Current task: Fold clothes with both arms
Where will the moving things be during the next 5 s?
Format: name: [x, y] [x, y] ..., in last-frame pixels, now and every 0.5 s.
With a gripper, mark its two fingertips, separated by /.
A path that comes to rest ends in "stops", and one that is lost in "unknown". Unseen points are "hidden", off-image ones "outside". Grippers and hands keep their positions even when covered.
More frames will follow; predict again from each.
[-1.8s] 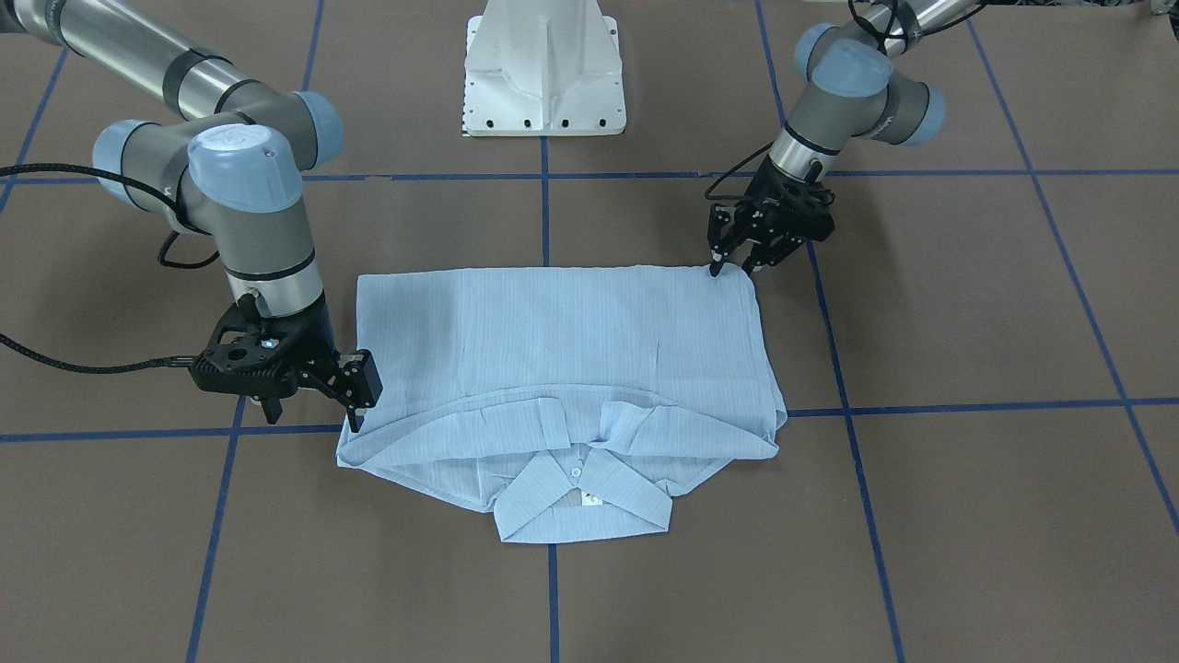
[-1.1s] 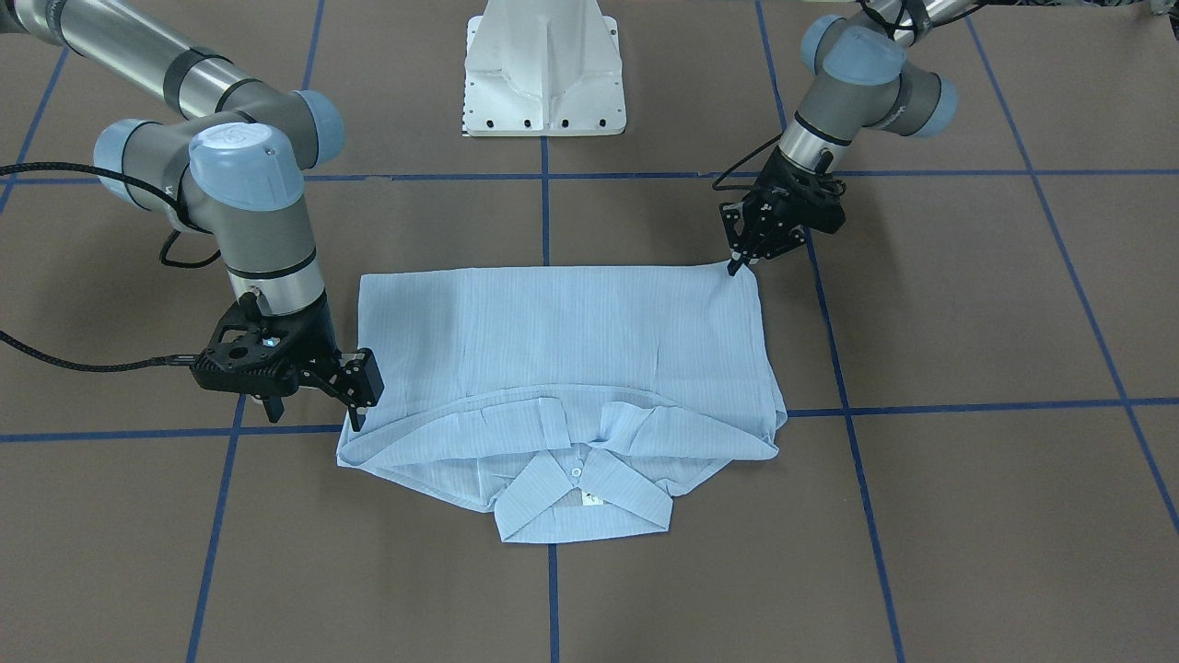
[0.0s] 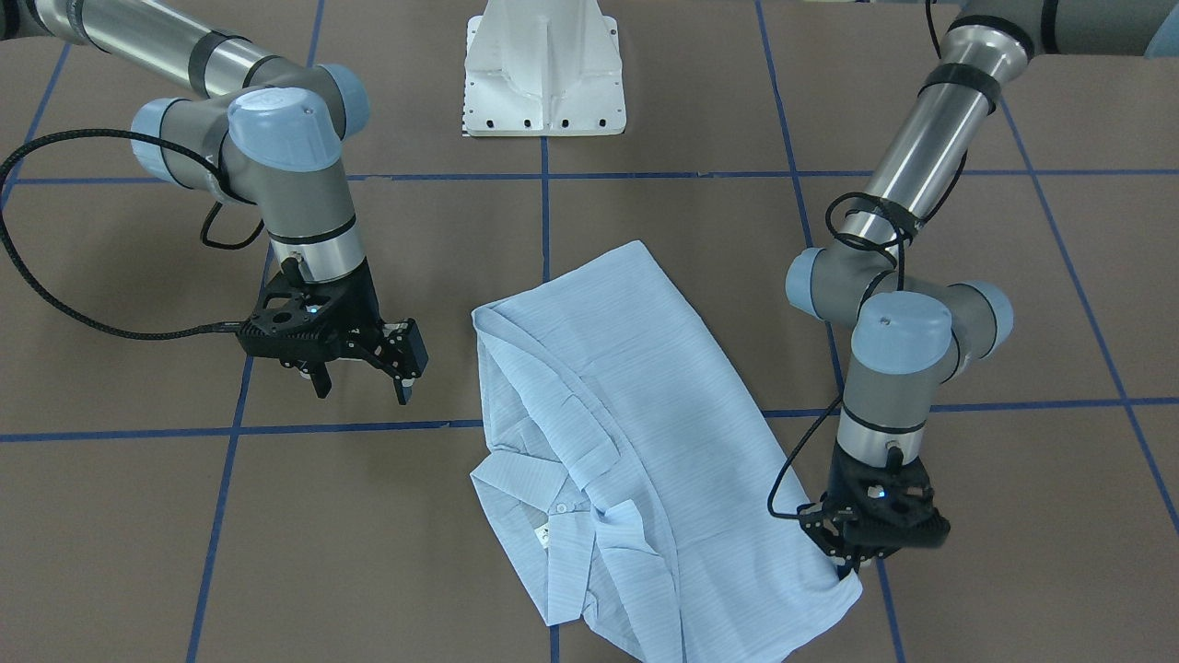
robot's left gripper: [847, 571]/[846, 570] [875, 607]/[855, 604] [938, 553]/[858, 534] [940, 544]/[860, 525] stops
robot's right gripper: [402, 401]/[328, 396] [448, 385]/[376, 379] [506, 407]/[441, 392] [507, 444]/[453, 428] [518, 462]/[474, 449] [515, 464]/[474, 452] [510, 461]/[473, 449] [496, 456]/[493, 455] [502, 454]/[502, 454] [514, 456]/[497, 451] [525, 454]/[491, 444]

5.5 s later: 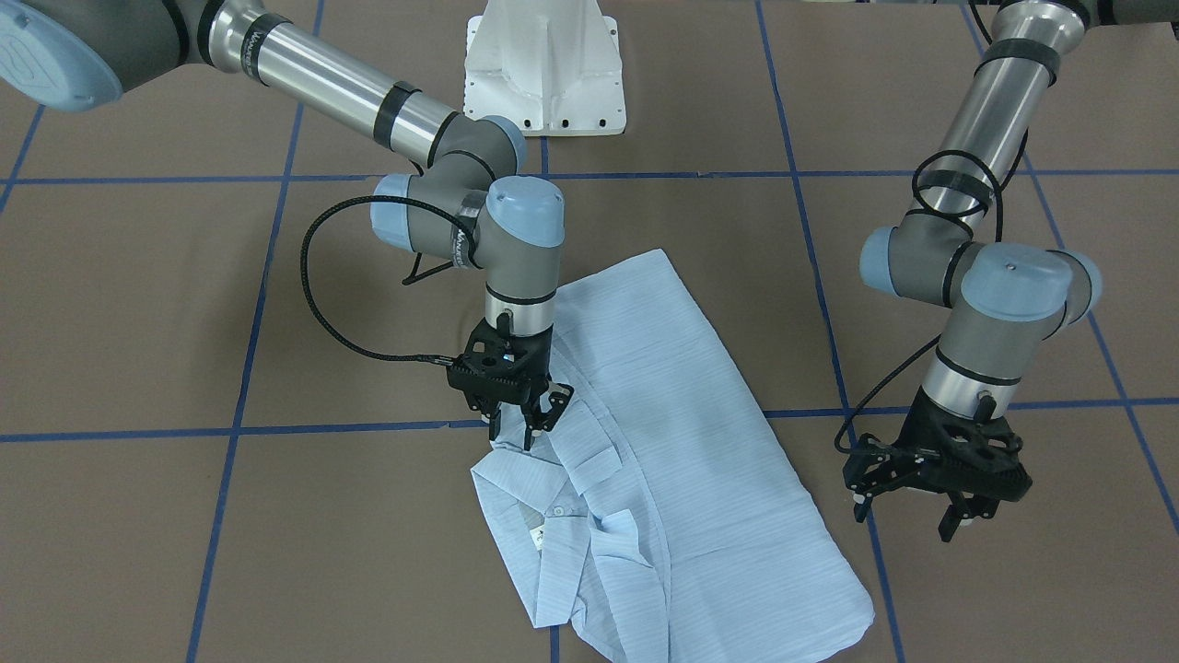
light blue shirt: [654, 484] [654, 484] [651, 482] [617, 459] [582, 437] [558, 421] [553, 421] stops
robot's right gripper: [527, 447]/[495, 438] [526, 441]/[501, 434] [513, 434]/[511, 434] [498, 416]/[498, 416] [471, 348]/[471, 348] [438, 314]/[438, 314] [450, 326]/[443, 325] [552, 372]/[498, 358] [565, 384]/[502, 368] [548, 377]/[487, 364] [534, 376]/[475, 363]

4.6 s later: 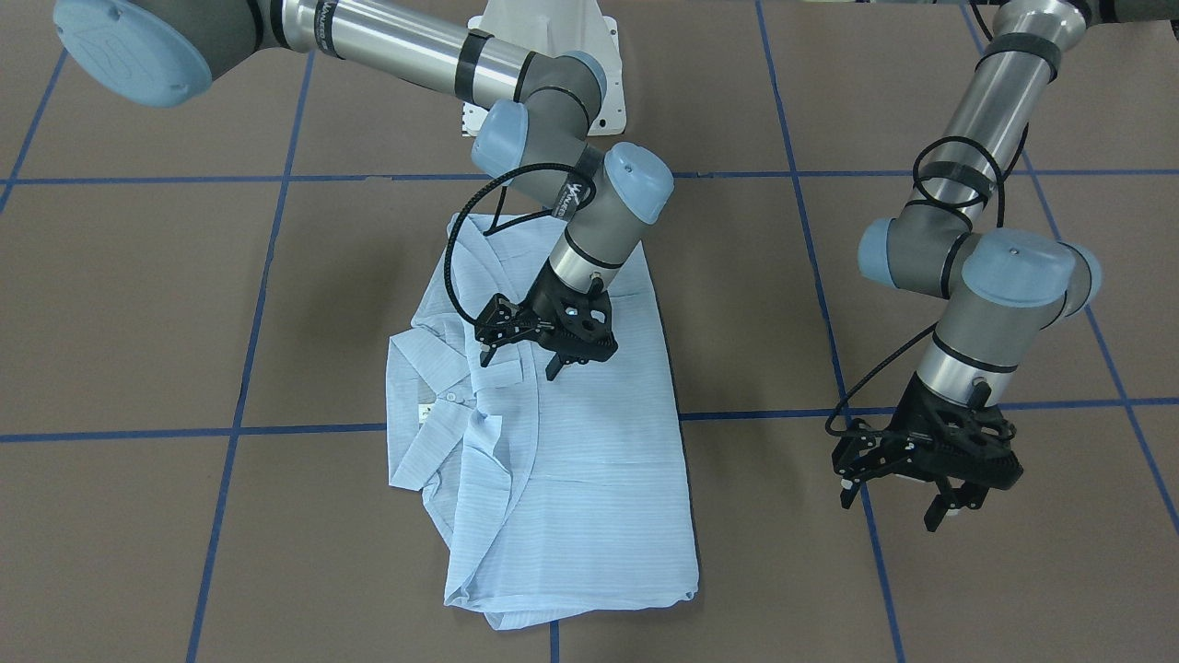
robot's left gripper: [924, 526]/[846, 504] [923, 526]/[845, 504] [923, 526]/[845, 504] [923, 523]/[846, 502] [924, 521]/[847, 500] [915, 516]/[838, 495] [806, 396]/[744, 377] [712, 253]/[659, 232] [657, 205]/[609, 198] [637, 213]/[601, 211] [639, 217]/[603, 216]
robot's right gripper: [544, 376]/[484, 364] [531, 375]/[472, 363] [514, 372]/[456, 359] [457, 378]/[397, 366] [349, 377]/[279, 368] [351, 343]/[272, 335] [377, 290]/[302, 289] [353, 269]/[291, 277] stops

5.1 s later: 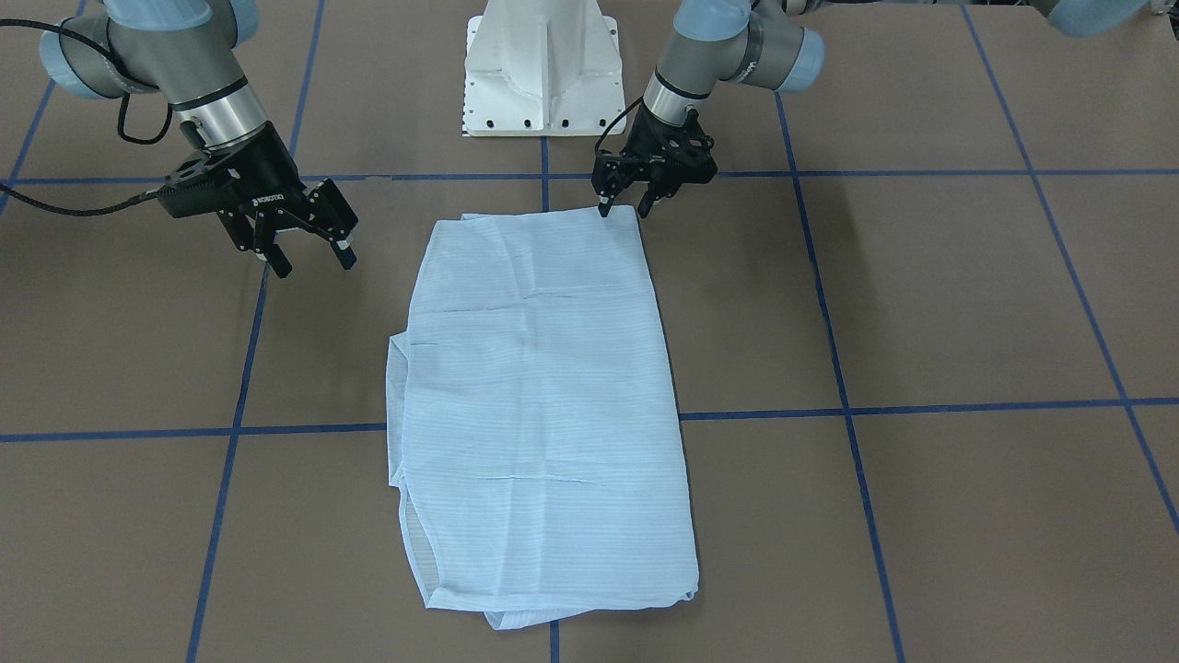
robot's left gripper: [639, 218]/[603, 217] [637, 220]/[606, 219] [632, 220]/[609, 220] [620, 220]/[618, 220] [617, 218]/[617, 218] stops
robot's right gripper: [350, 268]/[290, 276] [350, 268]/[290, 276] [351, 268]/[291, 276] [359, 267]/[301, 272] [414, 256]/[371, 248] [477, 225]/[445, 207] [485, 218]/[459, 199] [481, 228]/[456, 210] [480, 227]/[459, 211] stops

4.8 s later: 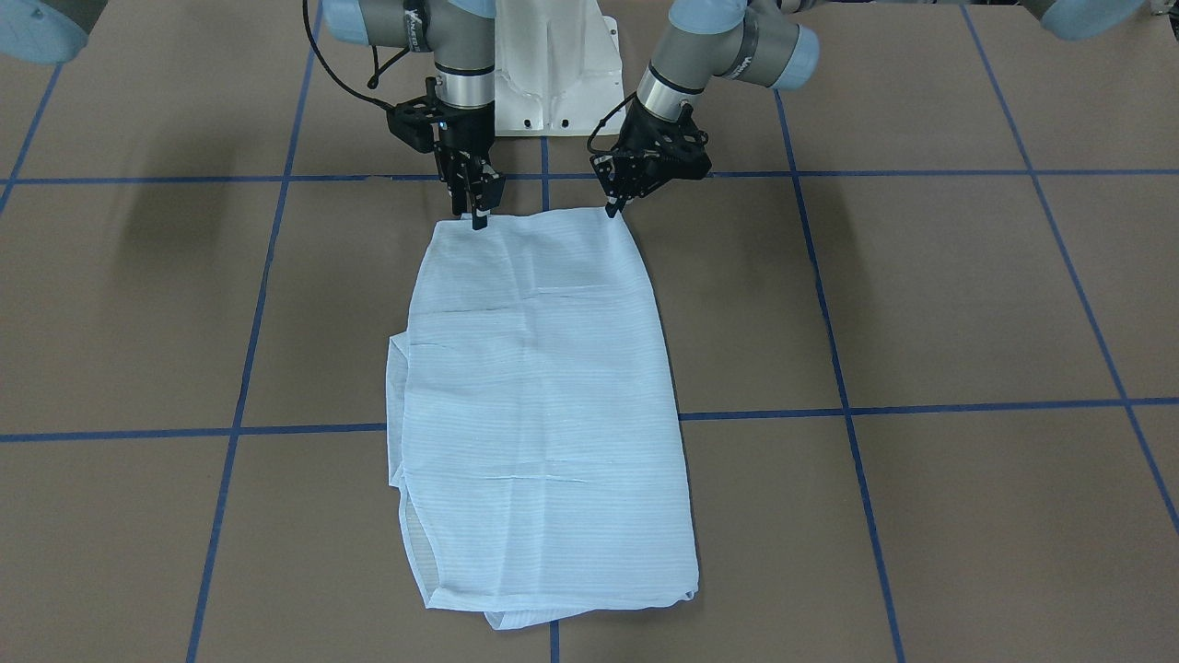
light blue shirt: [543, 418] [543, 418] [543, 418] [543, 414] [541, 396] [535, 323] [531, 277] [532, 306] [534, 336] [536, 353] [540, 360]
robot's left gripper: [611, 216]/[610, 216] [611, 216]/[611, 216] [611, 216]/[611, 216] [609, 214]/[609, 214] [601, 179]/[601, 179] [614, 88]/[614, 88] [621, 107]/[621, 107] [635, 214]/[635, 214] [650, 325]/[649, 325] [653, 394]/[652, 394] [665, 435]/[665, 435]
robot's right gripper: [479, 230]/[460, 216] [480, 233]/[462, 219] [477, 231]/[467, 224] [472, 227]/[472, 227] [469, 196]/[469, 196] [447, 96]/[447, 95] [448, 113]/[448, 113] [467, 205]/[467, 204] [471, 324]/[471, 324] [473, 377]/[473, 377] [482, 415]/[482, 415]

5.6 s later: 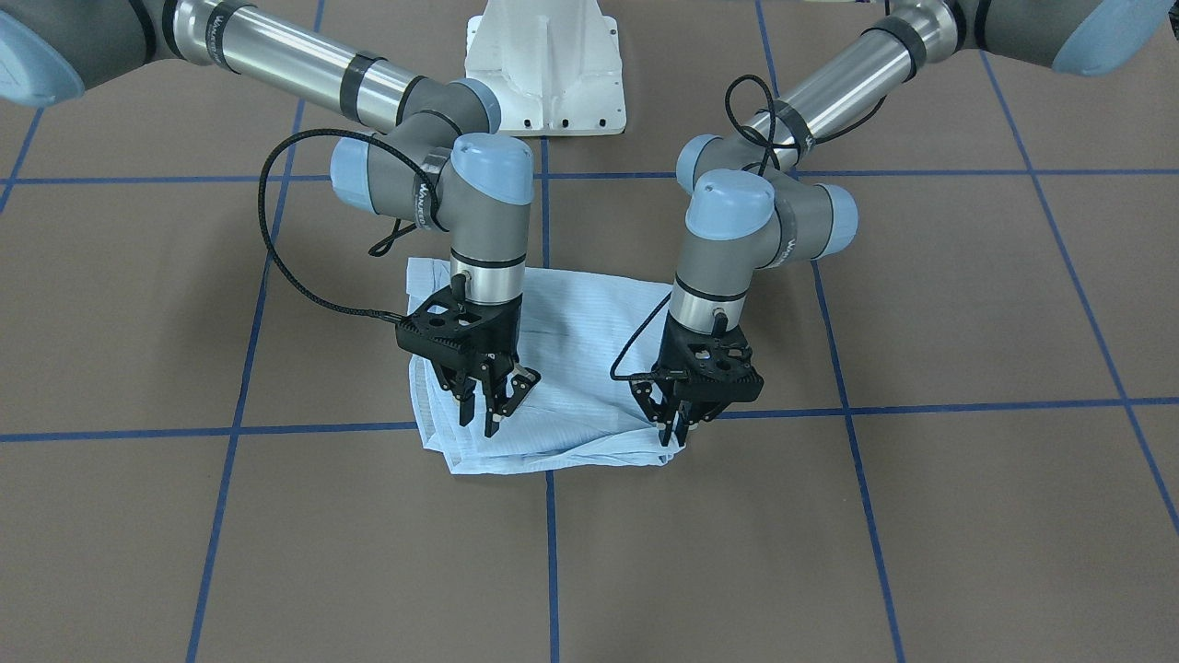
robot's left gripper: [673, 442]/[667, 442] [700, 410]/[641, 401] [693, 350]/[630, 337] [687, 330]/[627, 322] [709, 338]/[647, 328] [740, 339]/[677, 327] [741, 327]/[680, 314] [728, 314]/[668, 301] [721, 306]/[661, 292] [729, 289]/[665, 273] [737, 276]/[670, 256]
robot's right gripper: [489, 434]/[469, 425] [522, 430]/[460, 406] [523, 421]/[460, 398] [519, 421]/[456, 397] [514, 422]/[451, 398] [512, 422]/[449, 399] [510, 423]/[447, 399] [507, 423]/[445, 399] [506, 423]/[444, 399] [498, 406]/[436, 384] [486, 299]/[427, 283]

